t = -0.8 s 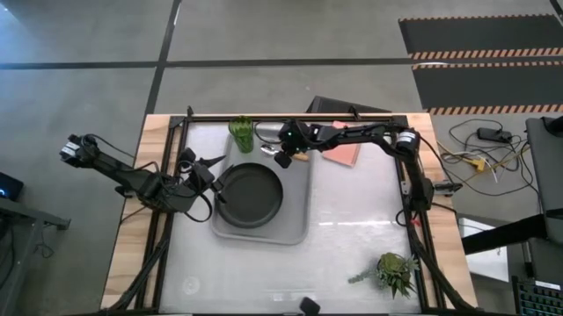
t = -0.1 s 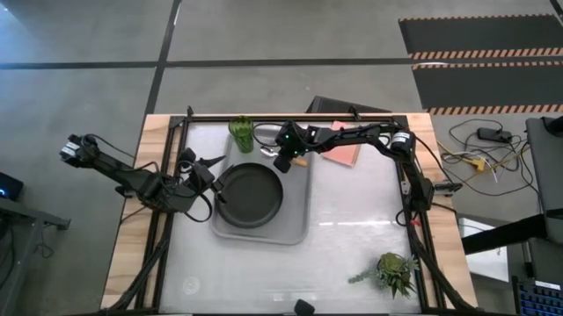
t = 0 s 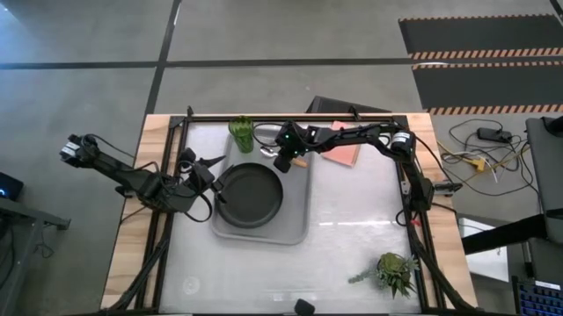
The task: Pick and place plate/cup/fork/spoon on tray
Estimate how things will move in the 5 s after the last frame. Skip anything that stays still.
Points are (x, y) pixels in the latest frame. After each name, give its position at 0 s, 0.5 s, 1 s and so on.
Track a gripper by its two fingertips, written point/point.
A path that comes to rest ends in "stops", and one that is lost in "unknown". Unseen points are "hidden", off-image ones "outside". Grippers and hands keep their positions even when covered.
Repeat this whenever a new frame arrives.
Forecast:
robot's right gripper: (277, 151)/(277, 151) (290, 162)/(290, 162) (293, 161)/(293, 161) (283, 161)/(283, 161) (296, 159)/(296, 159) (284, 149)/(284, 149) (274, 140)/(274, 140) (274, 146)/(274, 146) (275, 152)/(275, 152) (276, 146)/(276, 146) (288, 162)/(288, 162)

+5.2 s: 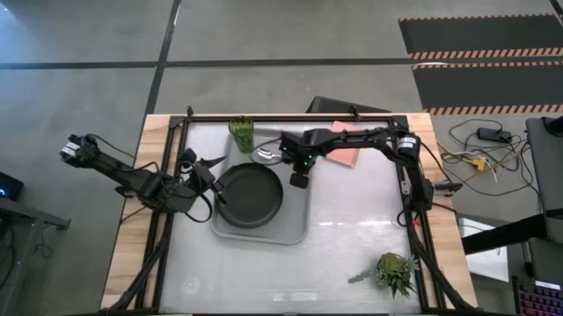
robot's left gripper: (226, 157)/(233, 164) (227, 157)/(233, 165) (227, 157)/(233, 165) (218, 173)/(221, 179) (216, 199)/(216, 199) (212, 197)/(212, 197) (216, 199)/(216, 199) (218, 201)/(218, 201) (220, 203)/(220, 203) (222, 205)/(222, 205) (223, 207)/(223, 207)
robot's right gripper: (295, 169)/(295, 169) (299, 160)/(299, 160) (299, 156)/(299, 156) (302, 167)/(302, 167) (333, 172)/(333, 171) (348, 177)/(348, 177) (357, 176)/(357, 176) stops

